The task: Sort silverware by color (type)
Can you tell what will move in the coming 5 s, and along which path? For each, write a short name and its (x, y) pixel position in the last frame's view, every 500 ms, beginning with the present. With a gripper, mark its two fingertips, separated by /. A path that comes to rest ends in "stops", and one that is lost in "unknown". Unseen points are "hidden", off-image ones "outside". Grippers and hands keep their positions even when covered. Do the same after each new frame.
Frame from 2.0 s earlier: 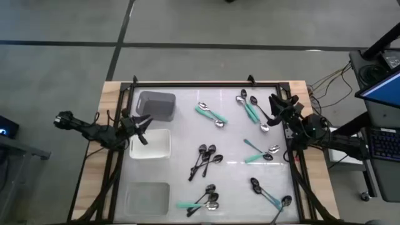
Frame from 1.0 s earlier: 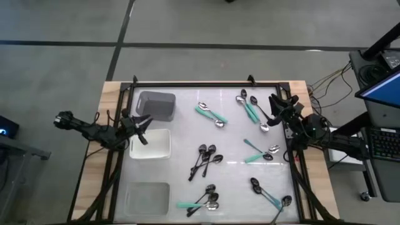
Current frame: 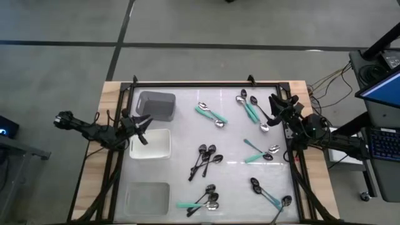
robot's right gripper: (263, 99)/(265, 97) (263, 99)/(265, 97) (263, 99)/(265, 97) (265, 97)/(266, 96) (268, 95)/(269, 94) (267, 96)/(269, 94) (265, 94)/(267, 92) (268, 100)/(271, 99) (263, 103)/(266, 102) (263, 108)/(266, 107) (258, 109)/(263, 108)

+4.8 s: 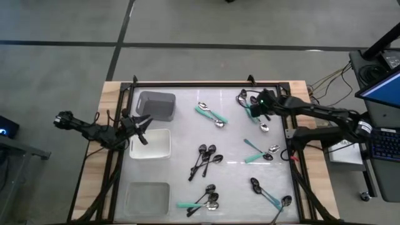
black metal spoon: (260, 108) (260, 108) (260, 108) (260, 108) (260, 108) (256, 104) (248, 91) (240, 90) (230, 94) (225, 98) (220, 100)
robot's right gripper: (261, 108)/(264, 108) (254, 107)/(259, 105) (260, 112)/(264, 110) (259, 111)/(263, 110) (259, 113)/(260, 113) (258, 104)/(258, 104) (248, 92)/(249, 92) (239, 95)/(239, 95) (225, 97)/(225, 97) (222, 99)/(223, 99) (218, 100)/(218, 99)

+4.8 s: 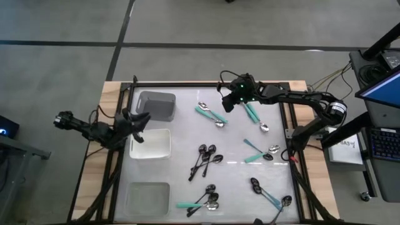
black metal spoon: (224, 98) (212, 103) (205, 108) (202, 112) (201, 113) (201, 112) (201, 109) (199, 109) (197, 107) stops
robot's left gripper: (149, 113)/(150, 115) (150, 114)/(151, 116) (157, 121)/(158, 123) (170, 129)/(170, 133) (185, 125)/(186, 128) (195, 116)/(197, 119) (198, 108)/(202, 112) (198, 104)/(202, 109) (194, 102)/(199, 105) (194, 101)/(197, 103) (195, 100)/(195, 100)
robot's right gripper: (222, 99)/(222, 99) (212, 105)/(212, 105) (204, 110)/(204, 110) (202, 116)/(202, 116) (203, 114)/(203, 114) (204, 111)/(204, 111) (203, 108)/(203, 108) (200, 109)/(200, 108) (199, 106)/(199, 105) stops

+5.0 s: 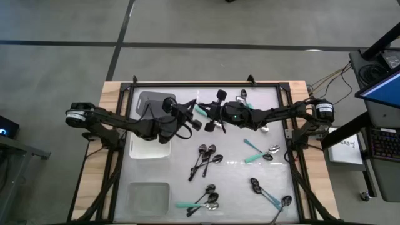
robot's left gripper: (195, 100)/(195, 100) (195, 99)/(195, 99) (178, 89)/(178, 89) (160, 92)/(160, 92) (157, 97)/(158, 97) (158, 99)/(161, 102) (176, 102)/(179, 105) (200, 110)/(202, 113) stops
robot's right gripper: (199, 105)/(199, 105) (199, 107)/(200, 104) (213, 97)/(217, 92) (218, 100)/(222, 96) (230, 102)/(234, 98) (236, 102)/(240, 98) (246, 102)/(250, 99) (252, 110)/(255, 107) (251, 115)/(255, 112) (253, 116)/(256, 114) (254, 112)/(255, 111)

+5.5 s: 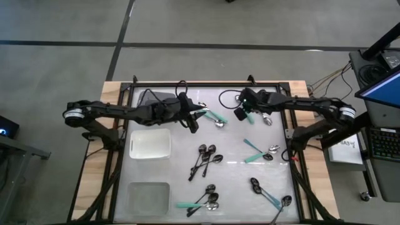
silver spoon with mint handle: (259, 111) (260, 111) (260, 111) (260, 111) (258, 109) (256, 108) (240, 102) (227, 97) (220, 98) (216, 102) (214, 103)
robot's left gripper: (205, 108)/(207, 112) (210, 111)/(212, 115) (210, 111)/(212, 115) (211, 111)/(212, 114) (211, 111)/(212, 114) (211, 111)/(212, 114) (217, 109)/(219, 112) (216, 103)/(218, 106) (215, 99)/(218, 102) (216, 95)/(218, 98) (217, 96)/(217, 97)
robot's right gripper: (245, 104)/(245, 104) (251, 109)/(251, 109) (254, 108)/(257, 106) (253, 104)/(257, 102) (253, 105)/(255, 104) (249, 100)/(251, 99) (233, 93)/(235, 92) (219, 89)/(220, 87) (212, 92)/(213, 90) (208, 98)/(209, 95) (208, 97)/(209, 95)

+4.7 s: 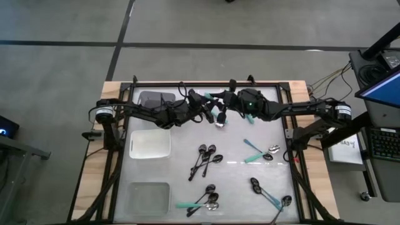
silver spoon with mint handle: (214, 104) (214, 103) (209, 104) (192, 113) (169, 128) (150, 140) (151, 142) (152, 145) stops
robot's left gripper: (216, 95)/(218, 98) (217, 97)/(218, 97) (214, 98)/(215, 99) (194, 111)/(195, 112) (161, 126)/(161, 127) (155, 133)/(156, 136) (167, 132)/(168, 136) (199, 126)/(199, 131) (206, 119)/(206, 123) (207, 112)/(207, 115) (200, 107)/(200, 111)
robot's right gripper: (208, 98)/(209, 95) (208, 97)/(209, 95) (218, 93)/(222, 86) (227, 100)/(230, 95) (222, 106)/(225, 102) (224, 109)/(227, 105) (225, 111)/(229, 107) (230, 116)/(233, 113) stops

